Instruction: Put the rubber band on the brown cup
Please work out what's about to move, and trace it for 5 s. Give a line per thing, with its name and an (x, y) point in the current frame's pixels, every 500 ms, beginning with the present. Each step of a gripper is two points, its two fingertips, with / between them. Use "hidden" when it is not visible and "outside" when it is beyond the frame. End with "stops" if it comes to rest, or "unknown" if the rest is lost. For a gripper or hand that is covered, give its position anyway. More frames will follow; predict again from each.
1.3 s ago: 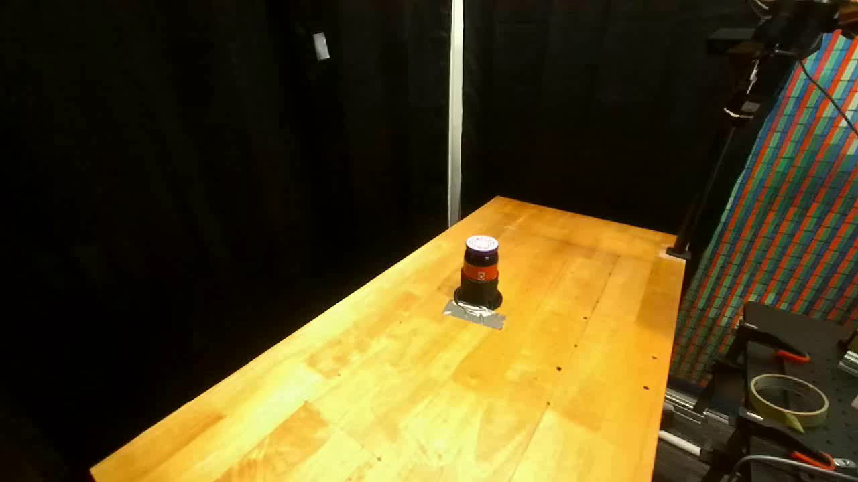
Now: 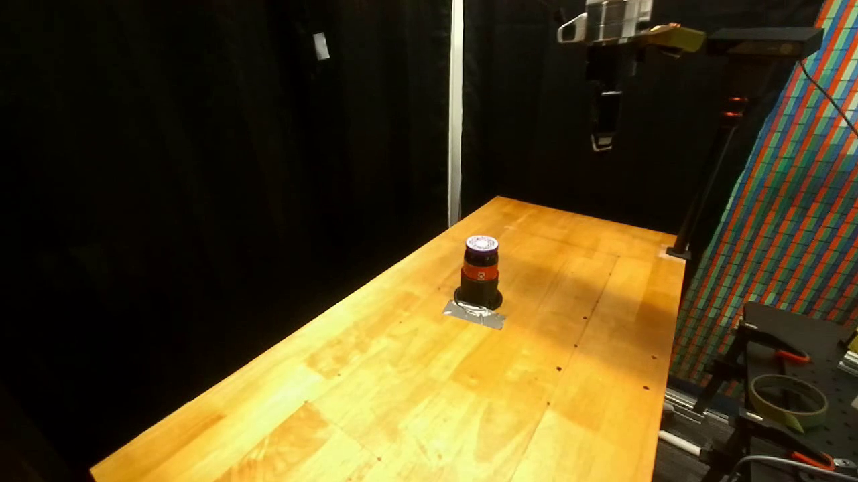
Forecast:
thin rubber band: (602, 141) (532, 178) (472, 211) (474, 221) (475, 231) (482, 238) (490, 246) (486, 258) (483, 260) (482, 255) (481, 252)
gripper: (600, 141)/(603, 156) (516, 178)/(509, 195) (477, 210)/(466, 227) (470, 235)/(457, 249) (483, 239)/(469, 253) (492, 243)/(478, 257) (508, 248)/(496, 263) (499, 256)/(486, 273) (492, 253)/(479, 270) (488, 242)/(477, 259) (482, 240)/(475, 259)

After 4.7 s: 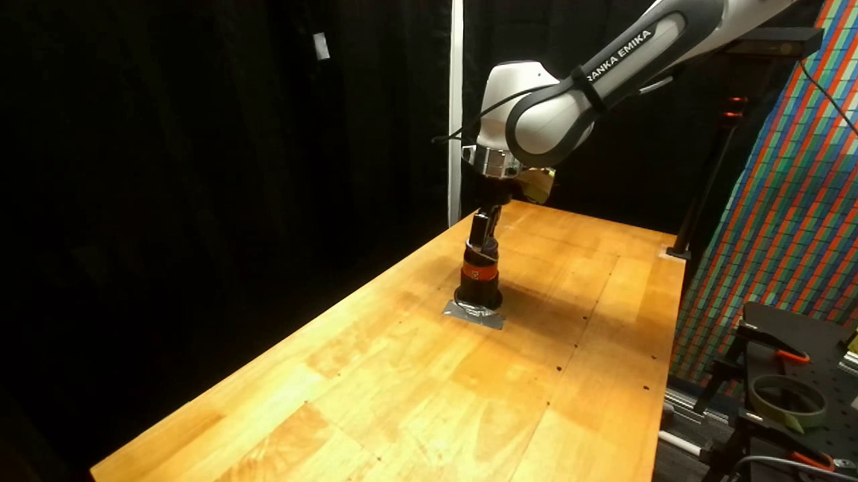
gripper: (487, 241)/(477, 259) (478, 241)/(473, 260) (470, 246)/(470, 266) (460, 249)/(463, 269) (472, 249)/(476, 268) (483, 244)/(485, 262) (493, 254)/(495, 271) (507, 249)/(508, 263) (511, 247)/(511, 253) (505, 238)/(505, 239) (495, 226)/(495, 227)

